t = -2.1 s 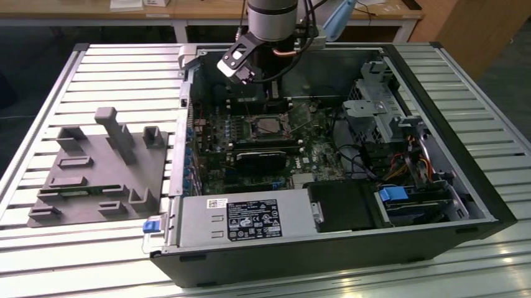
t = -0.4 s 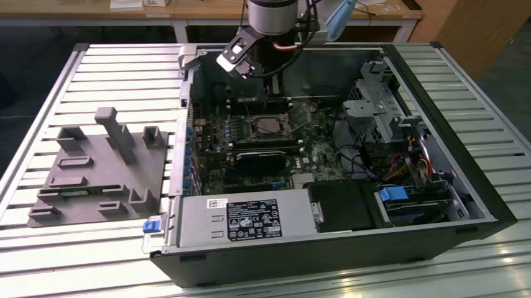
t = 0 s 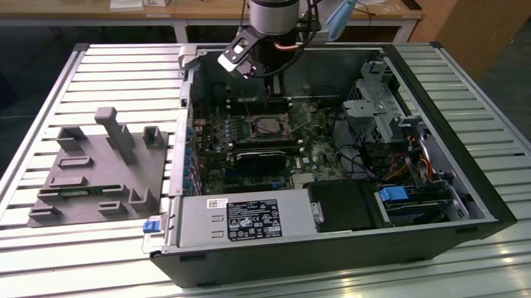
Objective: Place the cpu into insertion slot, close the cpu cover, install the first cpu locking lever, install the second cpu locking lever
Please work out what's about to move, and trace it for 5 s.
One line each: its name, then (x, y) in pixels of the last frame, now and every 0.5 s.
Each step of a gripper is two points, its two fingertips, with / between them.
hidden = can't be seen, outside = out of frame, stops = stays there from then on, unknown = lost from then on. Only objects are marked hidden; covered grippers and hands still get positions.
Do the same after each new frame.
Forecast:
gripper: (272, 112)/(272, 112) (279, 111)/(279, 111) (286, 111)/(286, 111) (294, 111)/(294, 111) (302, 110)/(302, 110) (309, 110)/(309, 110) (316, 110)/(316, 109) (318, 110)/(318, 110) (318, 113)/(318, 113) stops

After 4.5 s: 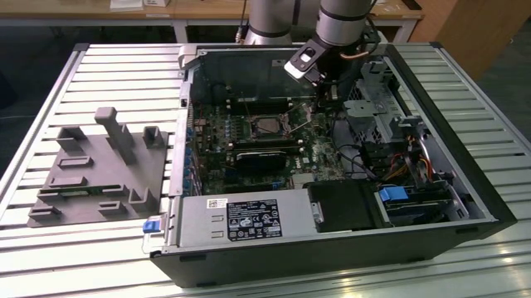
metal CPU locking lever: (302, 124) (301, 124) (301, 124) (300, 124) (300, 123) (299, 123) (297, 122) (294, 121) (290, 120) (286, 119) (284, 119)
gripper: (317, 115)/(317, 115) (317, 116)/(317, 116) (317, 116)/(317, 116) (313, 117)/(313, 117) (309, 117)/(309, 117) (309, 117)/(309, 117) (306, 117)/(306, 117) (300, 117)/(300, 117) (294, 118)/(294, 117) (289, 118)/(289, 118) (288, 118)/(288, 118)

